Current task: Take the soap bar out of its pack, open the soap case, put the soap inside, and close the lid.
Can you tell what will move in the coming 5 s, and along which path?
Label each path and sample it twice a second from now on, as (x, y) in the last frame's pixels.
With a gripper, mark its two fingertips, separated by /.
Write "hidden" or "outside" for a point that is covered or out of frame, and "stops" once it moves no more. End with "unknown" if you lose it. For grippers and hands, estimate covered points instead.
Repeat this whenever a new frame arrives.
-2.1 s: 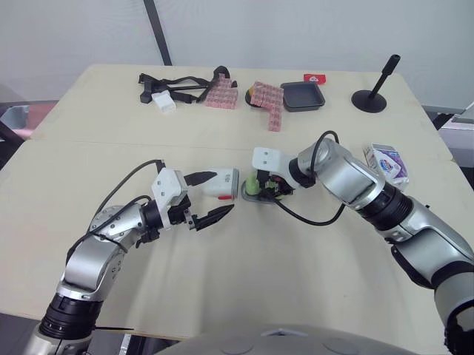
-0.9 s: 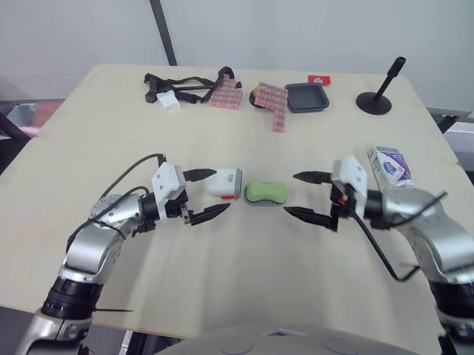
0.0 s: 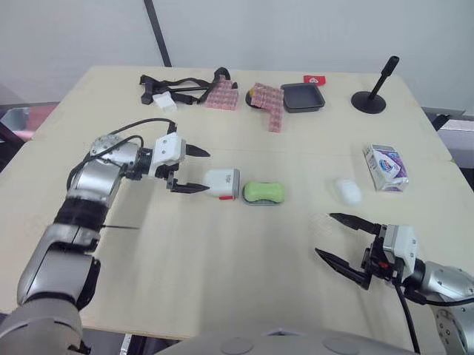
translucent soap case body with red latch: (221, 183) (221, 183) (221, 183) (221, 182) (221, 180) (223, 200) (224, 220) (225, 225) stops
left gripper: (210, 155)/(210, 188) (219, 166)/(215, 196) (220, 168)/(217, 197) (220, 167)/(217, 196) (219, 166)/(217, 194) (222, 184)/(218, 215) (223, 202)/(219, 237) (223, 207)/(220, 241) stops
right gripper: (329, 214)/(315, 248) (325, 210)/(310, 243) (326, 211)/(312, 243) (325, 211)/(313, 245) (324, 212)/(313, 248) (305, 187)/(298, 222) (276, 171)/(273, 204) (262, 176)/(261, 207) (258, 182)/(258, 212) (258, 183)/(257, 210) (265, 185)/(264, 208)

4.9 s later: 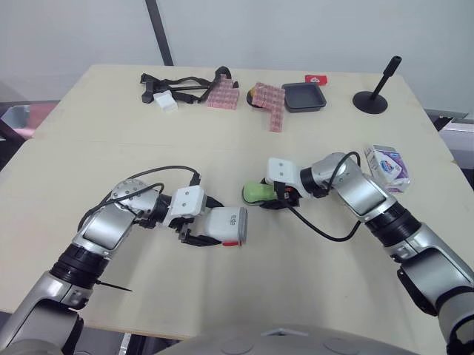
translucent soap case body with red latch: (226, 226) (228, 219) (233, 213) (237, 210) (241, 209) (243, 208) (245, 209) stops
green soap bar: (264, 192) (288, 203) (287, 213) (274, 209) (263, 206) (257, 206) (252, 208) stops
gray oval soap tray: (263, 195) (286, 206) (285, 216) (272, 212) (262, 209) (257, 209) (253, 211) stops
left gripper: (225, 208)/(222, 243) (226, 202)/(225, 236) (231, 198)/(231, 230) (236, 194)/(236, 227) (240, 192)/(241, 226) (241, 192)/(243, 224) stops
right gripper: (260, 183)/(259, 206) (283, 192)/(285, 217) (283, 201)/(284, 227) (273, 197)/(274, 224) (267, 194)/(269, 220) (265, 191)/(268, 224) (277, 187)/(278, 220) (286, 196)/(286, 211) (285, 204)/(283, 207) (278, 205)/(277, 208) (278, 206)/(277, 209)

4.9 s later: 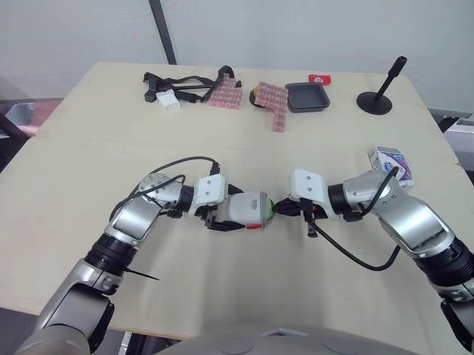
translucent soap case body with red latch: (248, 209) (245, 208) (248, 197) (257, 194) (264, 193) (269, 192) (270, 191) (272, 191) (279, 196) (293, 195) (304, 197)
green soap bar: (252, 209) (250, 207) (253, 196) (263, 194) (271, 192) (276, 191) (277, 191) (278, 190) (285, 194) (300, 193) (309, 195)
gray oval soap tray: (253, 211) (251, 209) (254, 197) (264, 194) (272, 192) (277, 191) (278, 191) (279, 190) (286, 193) (301, 191) (309, 194)
left gripper: (245, 193)/(246, 226) (243, 192)/(244, 225) (245, 180)/(248, 214) (255, 177)/(256, 212) (263, 174)/(263, 210) (267, 173)/(268, 209) (268, 170)/(270, 209) (270, 167)/(272, 209) (258, 167)/(262, 203) (265, 172)/(270, 205) (285, 173)/(290, 208)
right gripper: (273, 206)/(272, 209) (299, 203)/(298, 206) (304, 209)/(304, 211) (291, 206)/(290, 208) (279, 206)/(276, 205) (269, 207)/(264, 202) (270, 205)/(266, 201) (272, 203)/(267, 199) (280, 200)/(275, 207) (300, 185)/(291, 210) (304, 187)/(298, 211)

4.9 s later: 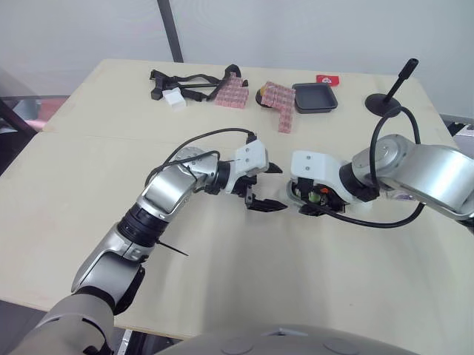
translucent soap case body with red latch: (305, 197) (301, 197) (303, 205) (304, 211) (303, 211) (302, 210) (302, 210) (302, 210) (303, 210) (293, 205) (279, 201)
green soap bar: (310, 195) (306, 195) (308, 203) (308, 209) (306, 208) (306, 208) (306, 208) (306, 208) (307, 208) (296, 202) (281, 197)
gray oval soap tray: (310, 194) (306, 193) (308, 201) (308, 208) (306, 207) (306, 206) (306, 206) (306, 206) (307, 206) (296, 201) (281, 196)
left gripper: (283, 172)/(288, 207) (293, 174)/(297, 210) (296, 177)/(299, 214) (295, 181)/(298, 219) (294, 186)/(297, 224) (293, 187)/(297, 225) (294, 194)/(298, 219) (295, 195)/(298, 217) (296, 196)/(299, 218) (286, 191)/(290, 213) (270, 186)/(276, 209)
right gripper: (304, 187)/(298, 212) (302, 186)/(297, 210) (305, 194)/(300, 218) (306, 199)/(302, 225) (305, 199)/(301, 224) (304, 198)/(300, 223) (304, 198)/(300, 223) (304, 198)/(300, 223) (304, 195)/(299, 227) (306, 194)/(301, 230) (301, 191)/(296, 227)

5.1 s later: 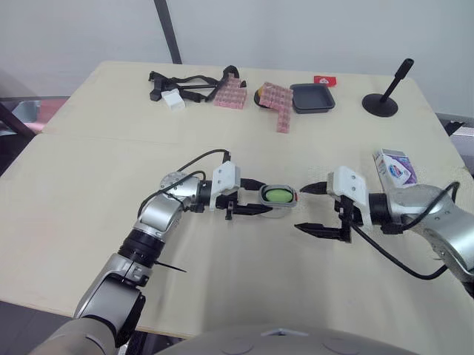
translucent soap case body with red latch: (277, 200) (275, 207) (278, 207) (277, 212) (276, 215) (278, 213) (279, 213) stops
green soap bar: (278, 197) (276, 203) (278, 203) (278, 208) (277, 212) (278, 210) (280, 209) (282, 210) stops
gray oval soap tray: (278, 195) (276, 201) (278, 201) (278, 206) (277, 210) (278, 208) (280, 208) stops
translucent white soap case lid: hidden (354, 195) (351, 193) (350, 193) (350, 193) (356, 196) (358, 197) (358, 199) (344, 195) (317, 177) (304, 184)
left gripper: (267, 186)/(273, 209) (265, 192)/(271, 216) (267, 192)/(273, 216) (267, 196)/(272, 220) (268, 199)/(271, 224) (269, 198)/(273, 222) (270, 197)/(275, 222) stops
right gripper: (299, 190)/(294, 226) (326, 192)/(313, 223) (440, 207)/(406, 215) (433, 211)/(401, 221) (417, 209)/(390, 219) (368, 186)/(355, 181) (351, 198)/(338, 195) (352, 201)/(342, 201) (345, 197)/(337, 201) (325, 172)/(314, 189) (311, 176)/(304, 197)

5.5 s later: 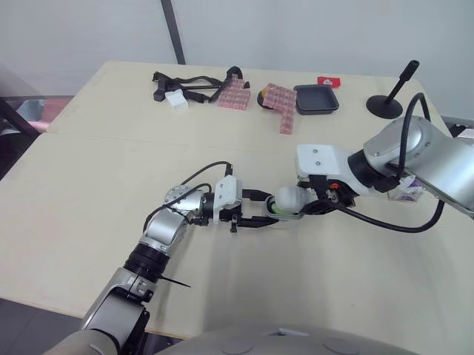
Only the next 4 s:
translucent white soap case lid: (293, 199) (284, 202) (282, 202) (280, 201) (278, 201) (279, 204) (283, 206) stops
right gripper: (299, 188)/(298, 212) (291, 190)/(290, 214) (288, 189)/(287, 213) (286, 189)/(285, 212) (284, 188)/(283, 212) (285, 188)/(283, 218) (293, 194)/(289, 230) (300, 199)/(296, 236) (324, 198)/(315, 229)

